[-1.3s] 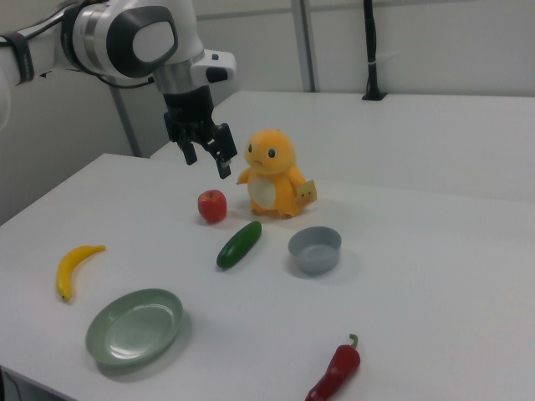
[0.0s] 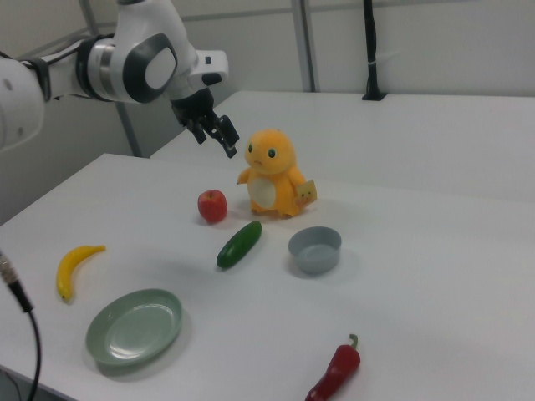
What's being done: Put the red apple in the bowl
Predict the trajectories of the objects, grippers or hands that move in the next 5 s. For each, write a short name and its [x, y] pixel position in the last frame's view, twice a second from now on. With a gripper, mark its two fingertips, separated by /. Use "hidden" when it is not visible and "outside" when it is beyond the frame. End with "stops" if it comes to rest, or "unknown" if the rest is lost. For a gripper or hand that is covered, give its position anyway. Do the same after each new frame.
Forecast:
red apple: [212, 206] [212, 206] [212, 206] [213, 206] [213, 206] [213, 206] [209, 191] [204, 172] [222, 171] [259, 188] [302, 220]
gripper: [233, 154]/[205, 142] [214, 168]/[191, 155] [208, 182]/[185, 171] [221, 194]/[198, 184] [222, 198]/[199, 189] [224, 207]/[205, 200] [222, 198]/[205, 192] [215, 164]/[197, 158] [224, 163]/[202, 161] [273, 187]/[251, 183] [315, 221]/[293, 214]

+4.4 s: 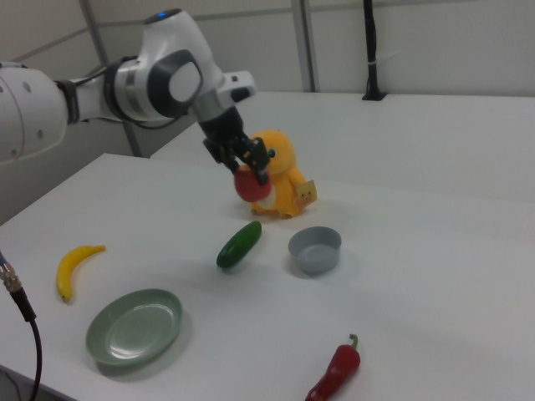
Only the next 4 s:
red apple: [252, 183] [295, 215] [310, 234] [317, 248] [318, 245] [319, 243] stops
gripper: [265, 181]/[243, 177] [310, 217]/[288, 212] [323, 230]/[301, 224] [327, 221]/[297, 213] [284, 187]/[254, 179] [217, 168]/[187, 158] [213, 168]/[183, 157] [212, 172]/[182, 162] [213, 172]/[182, 162]

